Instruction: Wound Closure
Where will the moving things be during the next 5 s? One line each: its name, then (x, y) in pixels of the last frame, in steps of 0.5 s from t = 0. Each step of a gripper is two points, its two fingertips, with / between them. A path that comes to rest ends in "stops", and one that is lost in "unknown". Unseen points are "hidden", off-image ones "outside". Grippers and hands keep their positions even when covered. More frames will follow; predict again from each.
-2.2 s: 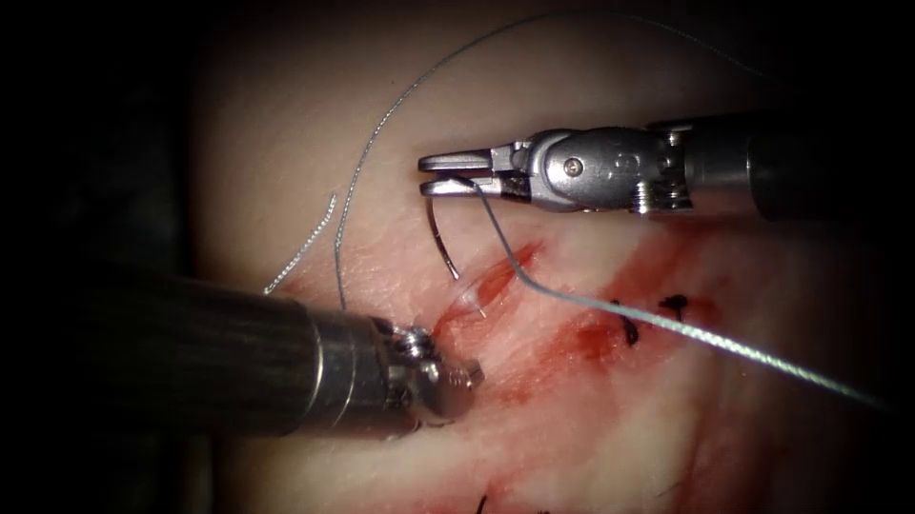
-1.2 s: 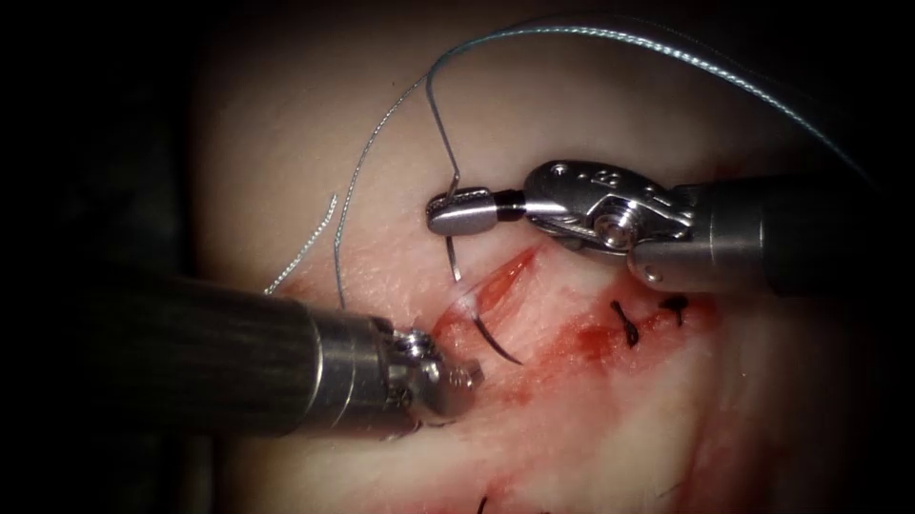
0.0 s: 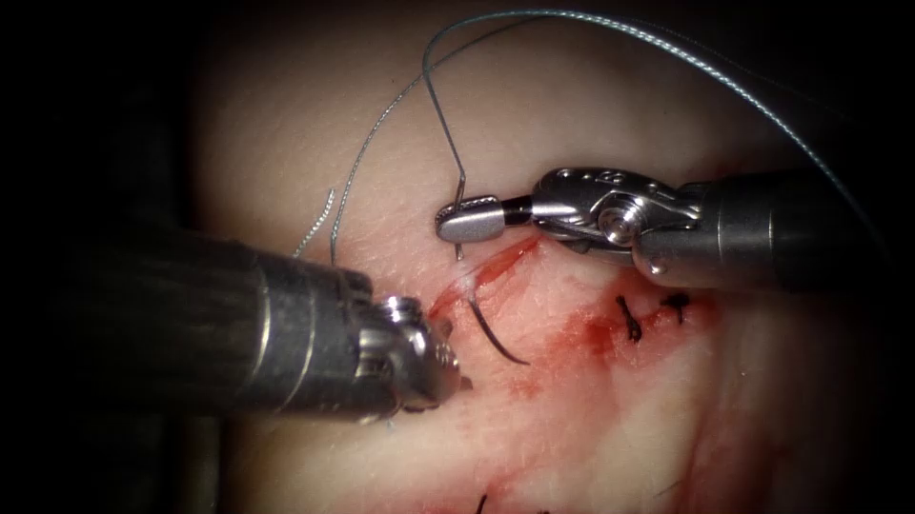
curved suture needle: (467, 281) (466, 284) (467, 282) (489, 282) (515, 275) (488, 242) (494, 242) (506, 235) (510, 211) (426, 139) (279, 55)
blue-green suture thread: (715, 74) (715, 76) (713, 88) (698, 101) (674, 104) (664, 69) (662, 61) (664, 65) (663, 80) (627, 142) (561, 278)
left gripper: (448, 324)/(470, 384) (501, 322)/(500, 365) (511, 322)/(508, 355) (529, 310)/(531, 333) (550, 275)/(556, 286) (512, 223)/(516, 233) (519, 226)/(523, 236) (533, 219)/(536, 229) (537, 191)/(540, 201) (442, 112)/(445, 122) (265, 24)/(267, 30)
right gripper: (436, 214)/(437, 228) (435, 216)/(436, 231) (436, 222)/(439, 237) (464, 179)/(457, 219) (528, 106)/(506, 188) (682, 94)/(664, 160) outside outside (470, 227)/(470, 240) (428, 388)/(436, 403) (520, 480)/(531, 491)

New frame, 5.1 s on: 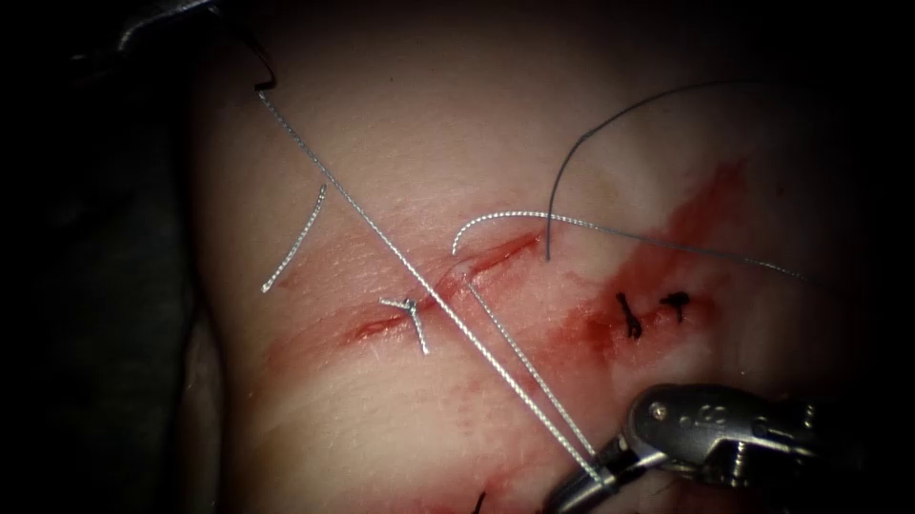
curved suture needle: (240, 33) hidden hidden hidden (304, 134) (315, 171) (326, 207) (330, 221) stops
blue-green suture thread: (543, 314) (579, 338) (606, 356) (587, 353) (546, 347) (545, 346) (544, 346) (543, 346) (555, 342) (574, 333) (579, 322)
left gripper: (217, 0)/(220, 6) outside outside outside (325, 108)/(324, 119) (340, 145)/(338, 159) (356, 183)/(351, 198) (362, 198)/(356, 214) stops
right gripper: (545, 504)/(556, 512) outside outside outside (747, 361)/(745, 373) (642, 337)/(634, 356) (538, 312)/(522, 338) (498, 295)/(473, 331) (513, 294)/(492, 326) (533, 304)/(528, 317) outside

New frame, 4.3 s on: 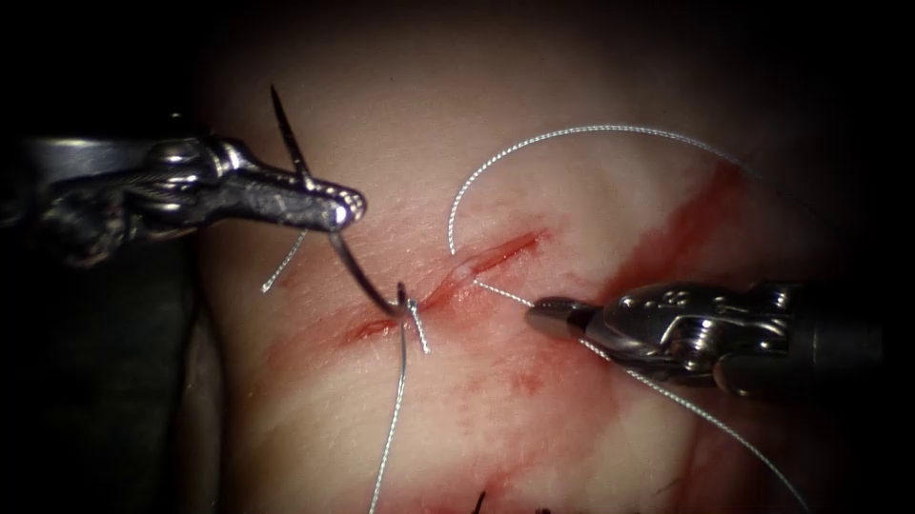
blue-green suture thread: (572, 337) (577, 326) (582, 316) (589, 307) (600, 308) (600, 311) (600, 311) (600, 311) (600, 311) (600, 311) (608, 318)
right gripper: (533, 304)/(528, 317) outside outside outside outside outside outside (645, 212)/(609, 282) (533, 248)/(503, 324) (493, 288)/(492, 297) (576, 294)/(573, 303)

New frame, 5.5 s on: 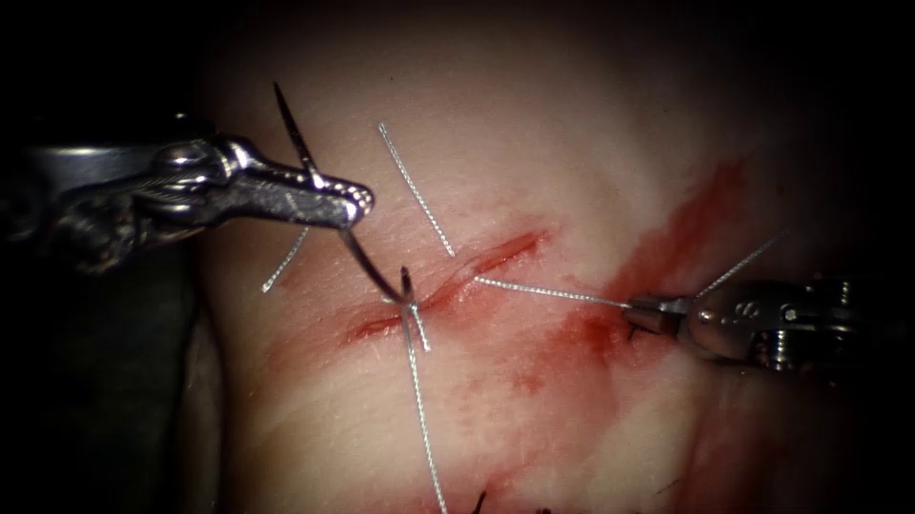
curved suture needle: (336, 213) (413, 245) (505, 283) (500, 271) (535, 259) (569, 246) (584, 236) (571, 228) (558, 221) (548, 225) (541, 226)
blue-green suture thread: (615, 326) (575, 316) (515, 303) stops
left gripper: (373, 194)/(365, 213) (435, 266)/(424, 288) (509, 364)/(496, 387) (506, 353)/(493, 376) (478, 270)/(478, 352) (449, 188)/(464, 328) (438, 160)/(458, 312) (455, 215)/(468, 308) (471, 269)/(477, 304) (471, 285)/(473, 294) (458, 284)/(457, 294)
right gripper: (629, 301)/(626, 314) (629, 271)/(610, 327) (610, 260)/(602, 290) (550, 254)/(532, 284) (561, 223)/(548, 247) (571, 193)/(565, 211) (577, 168)/(574, 184) (575, 153)/(571, 173) (574, 139)/(569, 163) (568, 138)/(562, 165) (561, 139)/(556, 166)

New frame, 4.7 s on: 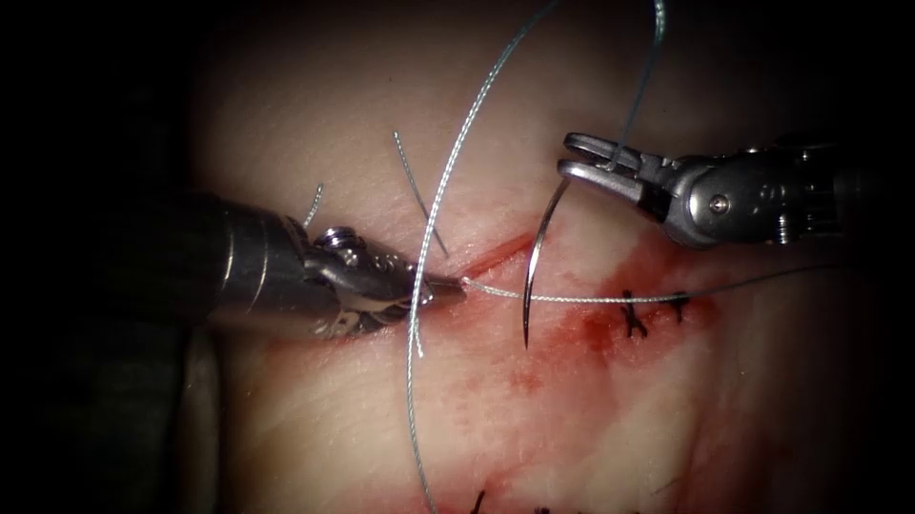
curved suture needle: (545, 227) (539, 226) (520, 218) (490, 206) (478, 181) (456, 180) (454, 185) (454, 212) (447, 232) (446, 228) (445, 218)
blue-green suture thread: (518, 297) (516, 298) (505, 302) (495, 284) (482, 270) (472, 274) stops
left gripper: (463, 284)/(465, 293) (455, 284)/(452, 296) (455, 286)/(453, 300) (440, 290)/(436, 302) (442, 286)/(437, 295) (447, 281)/(442, 291) (445, 288)/(439, 297) stops
right gripper: (565, 140)/(559, 167) (559, 138)/(553, 166) (534, 129)/(528, 156) (503, 118)/(499, 146) (480, 102)/(478, 128) (457, 101)/(455, 125) (454, 104)/(452, 127) (443, 135)/(443, 158) (427, 161)/(431, 184) (425, 154)/(430, 178) (423, 137)/(427, 161)

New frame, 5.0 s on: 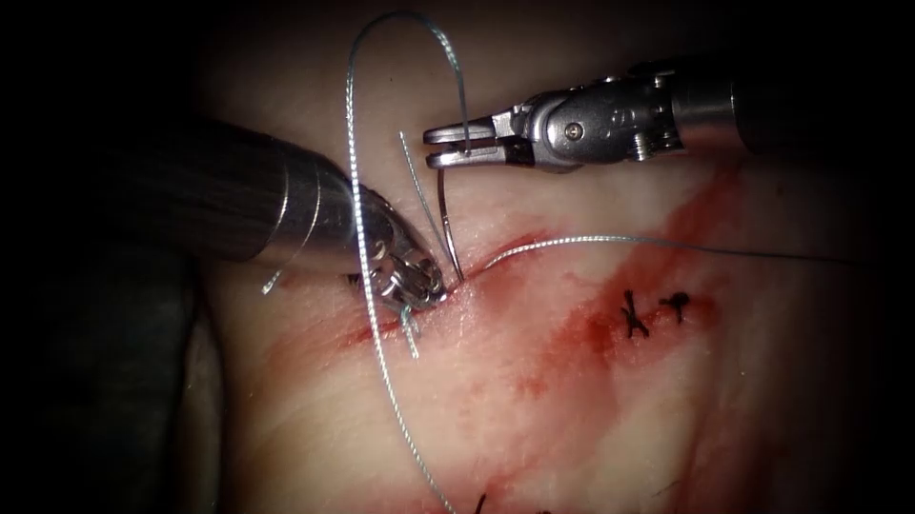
curved suture needle: (445, 218) (446, 211) (446, 213) (447, 220) (444, 221) (442, 219) (441, 215) (443, 213) (450, 217) (459, 227) (463, 251)
right gripper: (423, 137)/(427, 161) (427, 120)/(429, 144) (425, 124)/(427, 148) (423, 133)/(426, 157) (414, 135)/(418, 158) (408, 131)/(412, 154) (404, 127)/(409, 150) (404, 127)/(408, 148) (409, 133)/(413, 151) (419, 143)/(422, 160) (427, 186)/(430, 200)

